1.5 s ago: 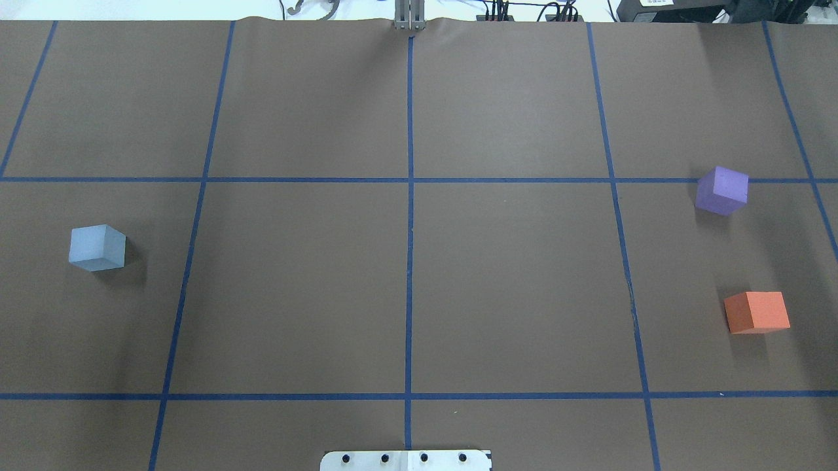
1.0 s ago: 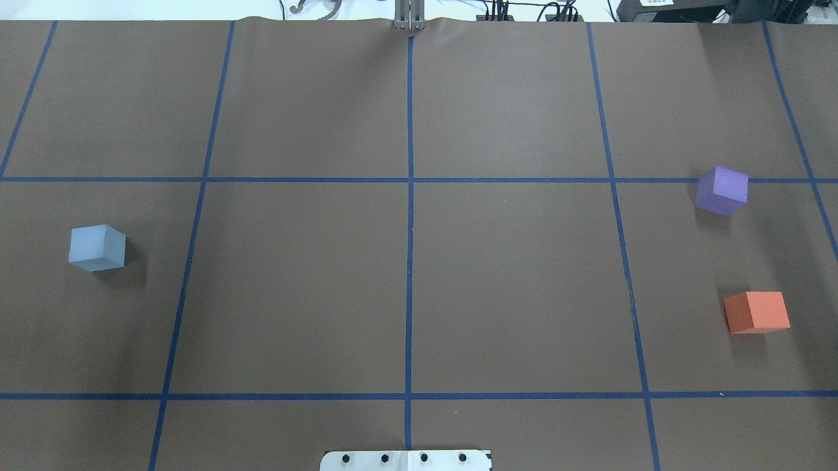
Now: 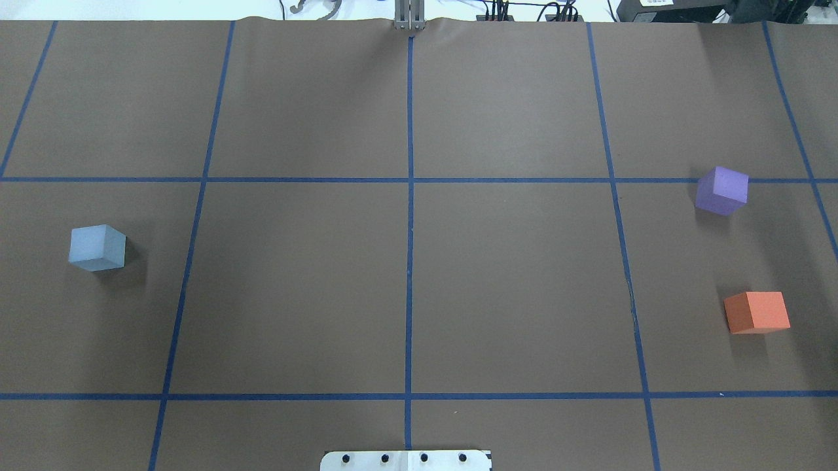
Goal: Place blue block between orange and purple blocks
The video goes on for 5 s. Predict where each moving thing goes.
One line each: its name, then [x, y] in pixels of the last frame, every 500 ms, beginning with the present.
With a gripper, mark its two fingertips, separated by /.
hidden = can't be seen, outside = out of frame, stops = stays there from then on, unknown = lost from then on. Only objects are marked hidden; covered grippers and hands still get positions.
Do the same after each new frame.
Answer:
light blue block: [97, 247] [97, 247] [97, 247] [97, 247] [97, 247] [100, 247] [156, 239] [212, 230] [272, 222] [366, 222] [392, 226]
robot's left gripper: outside outside/[46, 186] [39, 236]/[96, 227] [49, 244]/[103, 236] [58, 246]/[111, 238] [72, 253]/[123, 247] [93, 251]/[124, 248] [160, 221]/[191, 219] [309, 222]/[340, 222] [387, 213]/[416, 214] [394, 226]/[421, 228]

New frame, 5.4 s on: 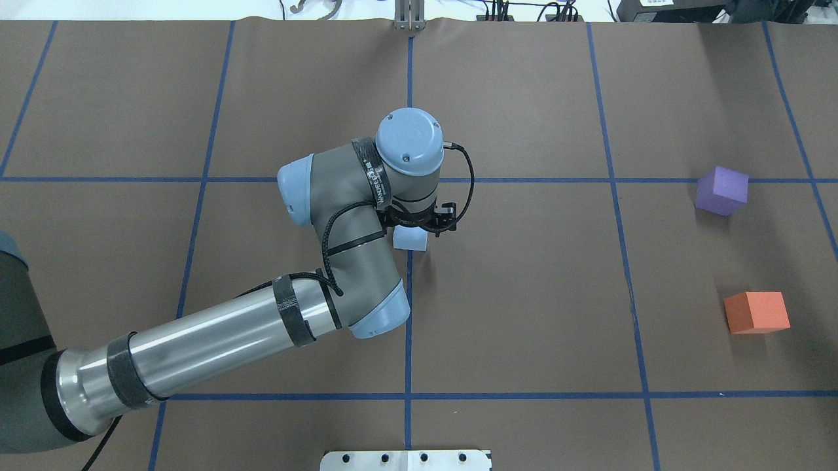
light blue block: [411, 229] [411, 229] [411, 229] [411, 229] [411, 229] [411, 229] [411, 229] [415, 228] [417, 220] [549, 192] [702, 190]
robot's left gripper: [387, 228]/[432, 231] [378, 201]/[429, 202] [276, 164]/[332, 168] [76, 131]/[136, 145] outside outside outside stops
robot's right gripper: outside outside [716, 98]/[779, 103] [526, 168]/[590, 169] [433, 203]/[488, 203] [393, 220]/[444, 220] [388, 222]/[436, 221] [398, 227]/[436, 226] [405, 216]/[435, 216] [516, 185]/[551, 185] [673, 186]/[709, 182]

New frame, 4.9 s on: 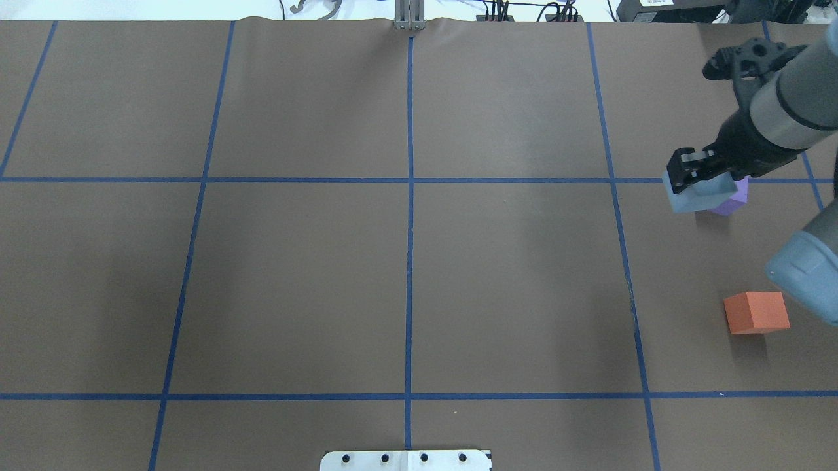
light blue block: [699, 188] [724, 207] [749, 225] [759, 237] [741, 243] [729, 249] [732, 253] stops
robot's right gripper: [660, 184]/[697, 181] [726, 203]/[758, 199] [737, 222]/[767, 220] [736, 236]/[766, 234] [720, 246]/[749, 243] [706, 245]/[734, 242] [713, 251]/[741, 248] [714, 251]/[753, 247] [721, 233]/[770, 229] [816, 175]/outside outside

